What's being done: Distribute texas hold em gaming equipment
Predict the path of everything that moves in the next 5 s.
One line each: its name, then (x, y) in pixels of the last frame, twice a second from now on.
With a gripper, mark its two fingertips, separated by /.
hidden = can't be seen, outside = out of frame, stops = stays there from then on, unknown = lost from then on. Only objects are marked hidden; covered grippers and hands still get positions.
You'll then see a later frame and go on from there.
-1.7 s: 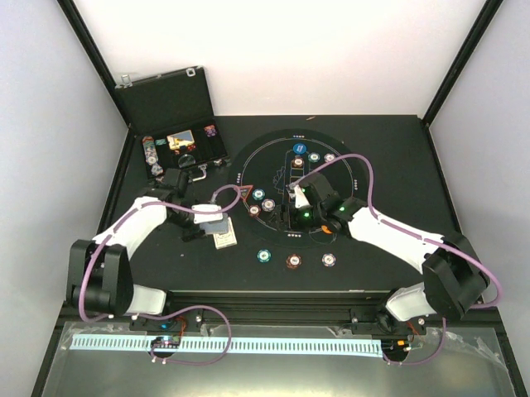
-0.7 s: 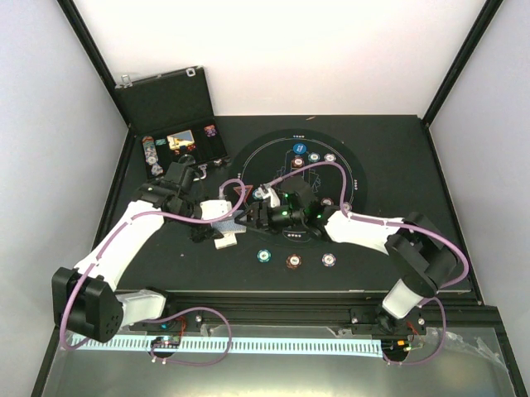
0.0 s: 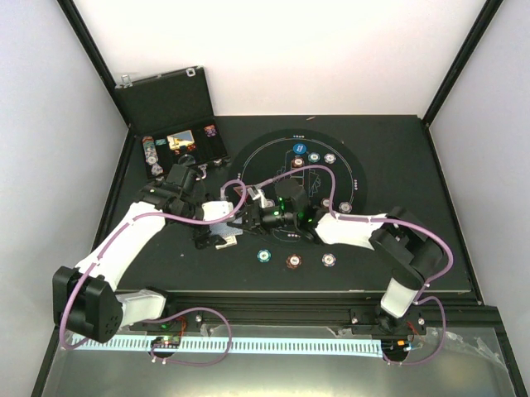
deck of blue-backed playing cards: (227, 227) (226, 229) (226, 230) (227, 232) (226, 232) (225, 233) (225, 234) (225, 236) stops
blue-backed playing card: (229, 227) (228, 228) (228, 230) (229, 231) (228, 232) (227, 232) (229, 232) (233, 232) (239, 230) (250, 206) (249, 176)
robot's left gripper: (223, 214)/(226, 243) (227, 215)/(229, 242) (227, 220)/(228, 244) (226, 224)/(227, 244) (226, 224)/(227, 245) (225, 224)/(226, 245) (223, 226)/(224, 246) (222, 226)/(224, 246) (221, 228)/(222, 248) (218, 229)/(220, 248) (215, 230)/(218, 249)
robot's right gripper: (228, 223)/(230, 224) (227, 228)/(228, 230) (226, 229)/(228, 230) (227, 230)/(228, 231) (225, 231)/(232, 235) (221, 229)/(230, 233) (228, 228)/(236, 232) (234, 228)/(238, 230) (239, 229)/(240, 230) (253, 212)/(253, 212) (249, 165)/(249, 165)

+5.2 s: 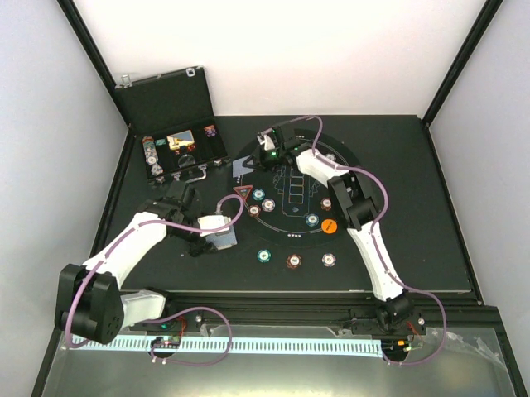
blue-backed playing card: (221, 237) (220, 237) (220, 237) (219, 237) (219, 236) (219, 236) (224, 234) (231, 231) (247, 223) (287, 204) (305, 158)
robot's right gripper: (245, 164)/(245, 164) (245, 165)/(255, 169) (254, 180)/(270, 186) (236, 225)/(248, 231) (228, 232)/(239, 237) (216, 235)/(226, 241) (221, 236)/(229, 241) (230, 232)/(234, 235) (239, 227)/(239, 227) (293, 209)/(293, 209) (307, 150)/(307, 150)

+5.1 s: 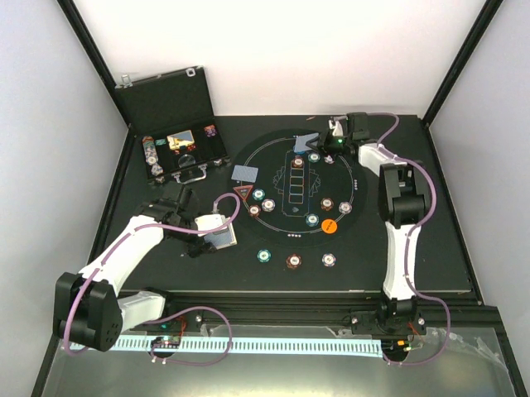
blue-backed playing card: (218, 237) (217, 237) (216, 238) (216, 238) (216, 238) (218, 237) (219, 236) (225, 232) (250, 220) (296, 214) (327, 222)
robot's right gripper: (307, 145)/(307, 145) (306, 141)/(308, 144) (312, 144)/(322, 153) (267, 207)/(281, 216) (231, 232)/(242, 239) (214, 234)/(222, 240) (213, 239)/(220, 244) (229, 230)/(233, 233) (238, 228)/(238, 228) (312, 207)/(312, 207) (330, 224)/(334, 227)

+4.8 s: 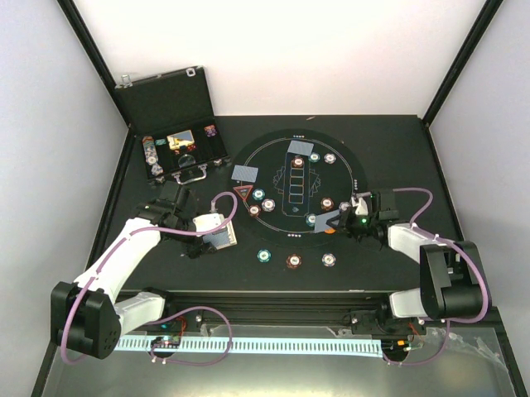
blue-backed playing card: (215, 237) (215, 237) (215, 237) (217, 236) (218, 235) (218, 234) (225, 230) (236, 223) (250, 211) (249, 199) (247, 188)
robot's right gripper: (328, 222)/(328, 222) (335, 214)/(346, 221) (296, 210)/(314, 216) (230, 233)/(246, 238) (212, 237)/(227, 244) (209, 238)/(222, 244) (223, 232)/(231, 236) (229, 227)/(229, 227) (248, 209)/(248, 209) (249, 169)/(249, 169) (247, 171)/(253, 175)

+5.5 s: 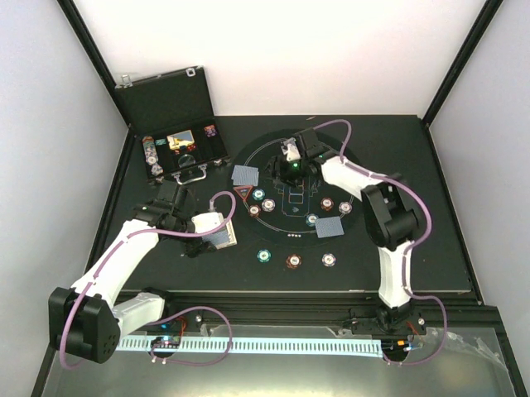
blue-backed playing card: (215, 236) (215, 236) (218, 235) (218, 234) (228, 229) (244, 219) (279, 181) (284, 186) (260, 213) (240, 223) (232, 226)
blue-backed playing card: hidden hidden hidden hidden hidden (234, 225) (269, 186) (274, 190) (250, 219) (230, 230) (222, 235)
robot's right gripper: (261, 174)/(274, 180) (234, 224)/(248, 230) (219, 234)/(231, 240) (208, 236)/(218, 242) (222, 231)/(229, 235) (232, 226)/(232, 226) (280, 184)/(280, 184) (284, 179)/(284, 179) (255, 218)/(255, 218) (236, 225)/(236, 225) (226, 228)/(226, 228)

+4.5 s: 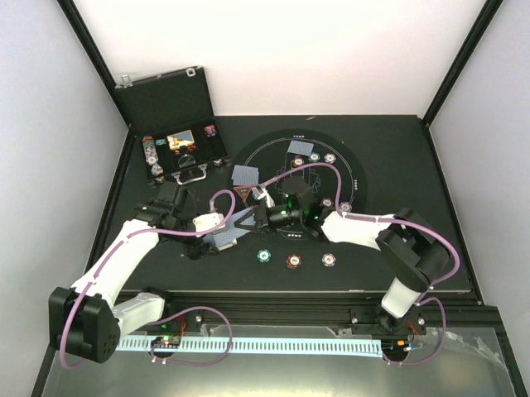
blue-backed playing card: (239, 223) (232, 227) (232, 227) (232, 228) (236, 229) (242, 226) (251, 218) (287, 170) (299, 152) stops
robot's right gripper: (235, 225)/(235, 225) (226, 228)/(226, 228) (226, 228)/(228, 229) (229, 231)/(233, 232) (233, 230)/(239, 231) (240, 226)/(242, 226) (248, 218)/(249, 218) (285, 171)/(285, 171) (305, 145)/(306, 146) (314, 139)/(324, 148) (269, 194)/(285, 201)

